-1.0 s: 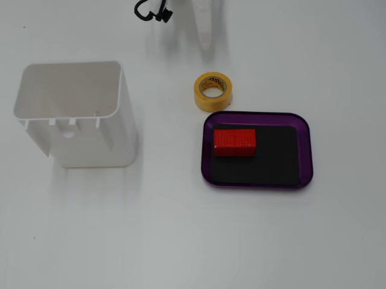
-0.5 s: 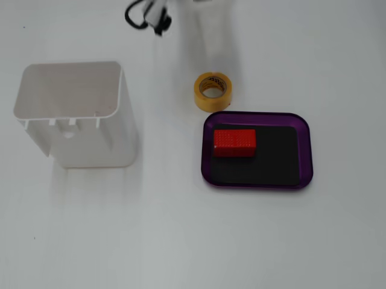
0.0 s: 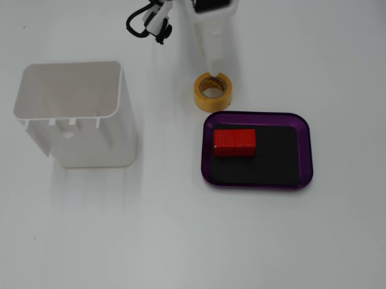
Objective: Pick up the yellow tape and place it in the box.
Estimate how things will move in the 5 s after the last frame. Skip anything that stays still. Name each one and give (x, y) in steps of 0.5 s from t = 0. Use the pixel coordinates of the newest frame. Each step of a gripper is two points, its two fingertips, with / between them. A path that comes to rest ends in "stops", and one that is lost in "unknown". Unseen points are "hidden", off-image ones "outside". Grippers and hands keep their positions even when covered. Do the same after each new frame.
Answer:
yellow tape roll: (213, 92) (213, 92) (210, 85) (270, 37) (306, 99) (300, 131) (282, 134) (280, 142) (280, 145) stops
white robot gripper: (214, 75)/(206, 60) (212, 81)/(207, 66) (209, 79)/(206, 69) (265, 34)/(259, 27) (299, 97)/(294, 88) (293, 129)/(289, 119) (276, 131)/(273, 121) (280, 133)/(268, 114) outside outside outside

